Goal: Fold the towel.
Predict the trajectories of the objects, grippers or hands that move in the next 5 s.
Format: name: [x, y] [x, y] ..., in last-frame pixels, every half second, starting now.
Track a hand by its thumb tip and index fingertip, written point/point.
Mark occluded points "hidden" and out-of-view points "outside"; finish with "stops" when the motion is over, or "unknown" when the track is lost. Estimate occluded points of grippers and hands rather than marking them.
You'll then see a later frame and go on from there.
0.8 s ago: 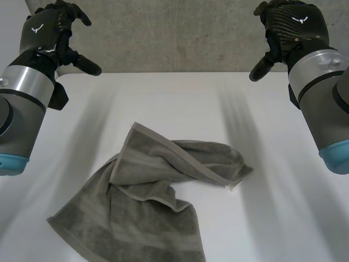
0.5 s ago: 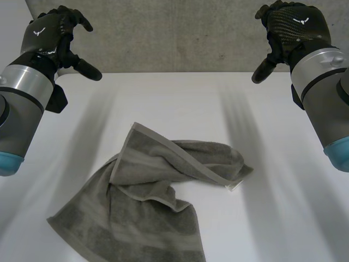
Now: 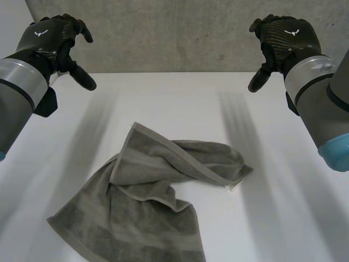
gray towel: [145, 195] [145, 195] [145, 195] [145, 195] [146, 195] [146, 195] [144, 194] [132, 187] [124, 184] [124, 183] [127, 179]
left black robot hand: [93, 87]/[91, 41] [94, 88]/[93, 41] [91, 87]/[89, 40] [90, 86]/[87, 40] [108, 104]/[109, 61] [126, 134]/[131, 98] [129, 137]/[133, 119] [103, 113]/[106, 105] [85, 102]/[87, 94] [83, 102]/[86, 94] [82, 99]/[85, 91]
right black robot hand: [251, 90]/[251, 30] [255, 91]/[252, 34] [179, 133]/[162, 96] [136, 156]/[114, 134] [202, 143]/[187, 112] [235, 149]/[217, 111] [224, 167]/[202, 126] [208, 185]/[185, 148] [192, 213]/[170, 182] [188, 222]/[169, 197] [188, 199]/[173, 178]

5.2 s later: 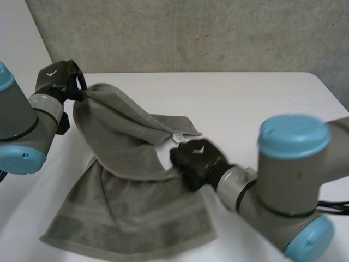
gray towel: [129, 176] [176, 145] [184, 112] [178, 69] [181, 89] [184, 109] [185, 117] stops
left black robot hand: [82, 98]/[85, 90] [85, 64]/[92, 59] [99, 67]/[103, 62] outside outside [134, 141]/[145, 123] [134, 140]/[143, 122] [133, 137]/[141, 121] stops
right black robot hand: [189, 185]/[174, 165] [234, 98]/[222, 85] [228, 85]/[218, 75] outside outside [238, 141]/[219, 117] [238, 143]/[219, 119] [238, 146]/[217, 123] [238, 148]/[217, 124] stops

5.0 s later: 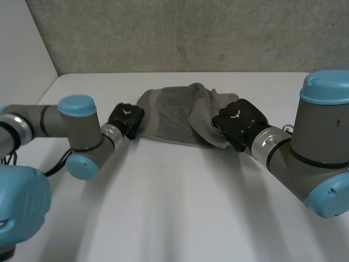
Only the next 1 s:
gray towel: [186, 116] [178, 120] [179, 122]
left black robot hand: [133, 137]/[140, 121] [118, 123]/[123, 108] [123, 138]/[133, 117]
right black robot hand: [237, 148]/[217, 126] [243, 135]/[222, 111] [241, 144]/[219, 119]

